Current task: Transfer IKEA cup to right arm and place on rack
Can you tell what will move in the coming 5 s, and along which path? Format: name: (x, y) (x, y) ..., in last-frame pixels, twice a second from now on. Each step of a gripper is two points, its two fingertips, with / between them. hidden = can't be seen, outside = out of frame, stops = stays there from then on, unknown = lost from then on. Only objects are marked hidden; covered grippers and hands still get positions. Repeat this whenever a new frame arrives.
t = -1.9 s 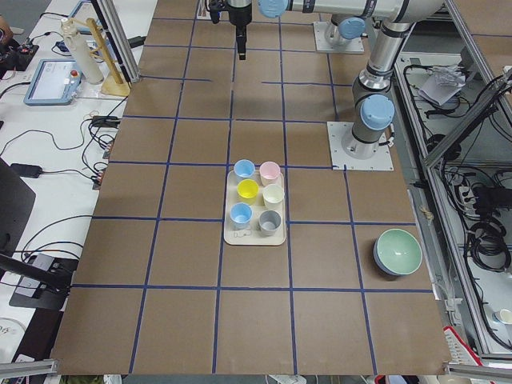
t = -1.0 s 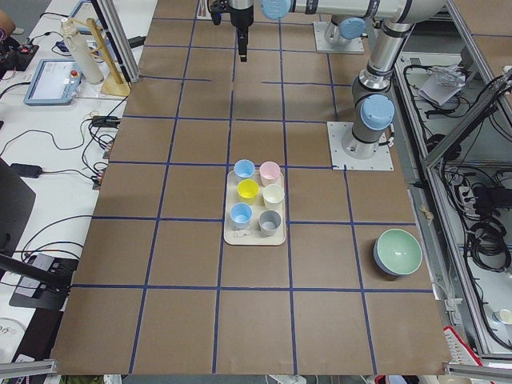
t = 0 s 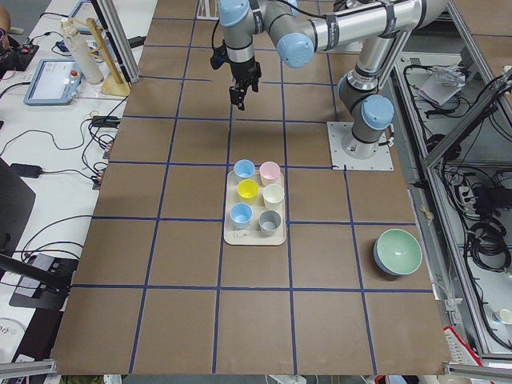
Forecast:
cream plastic cup: (274, 196) (274, 196) (274, 196) (274, 196) (274, 196) (274, 196) (274, 196) (274, 196) (274, 195) (275, 181) (276, 155)
robot's left gripper: (243, 109)/(255, 92) (242, 157)/(259, 142) (252, 186)/(271, 172) (254, 199)/(273, 185) (254, 203)/(272, 191) (255, 205)/(272, 193) (257, 205)/(271, 195) (263, 203)/(267, 200) (265, 202)/(266, 202) (269, 194)/(270, 194) (269, 161)/(269, 160)

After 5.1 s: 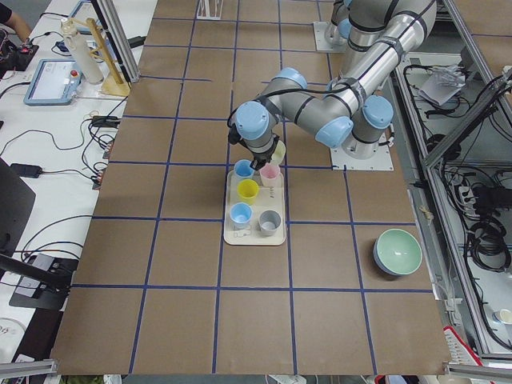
cream plastic cup: (276, 151) hidden hidden (254, 14) hidden hidden hidden hidden hidden hidden hidden
robot's left gripper: (268, 155)/(269, 154) (261, 102)/(261, 102) (253, 54)/(253, 53) (255, 25)/(255, 25) (256, 8)/(256, 8) outside outside stops

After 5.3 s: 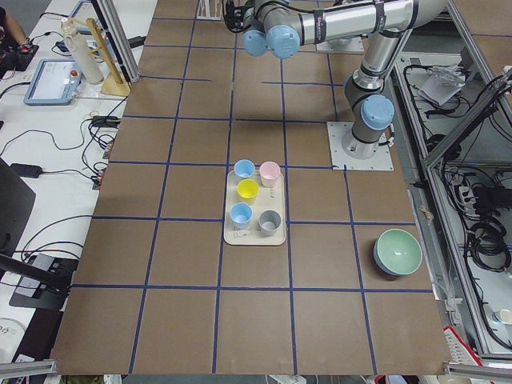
robot's left gripper: outside outside (254, 3)/outside (254, 4)/outside (259, 13)/outside (259, 42)/(264, 16) (251, 60)/(252, 38) (246, 68)/(247, 51) (241, 67)/(240, 50) stops

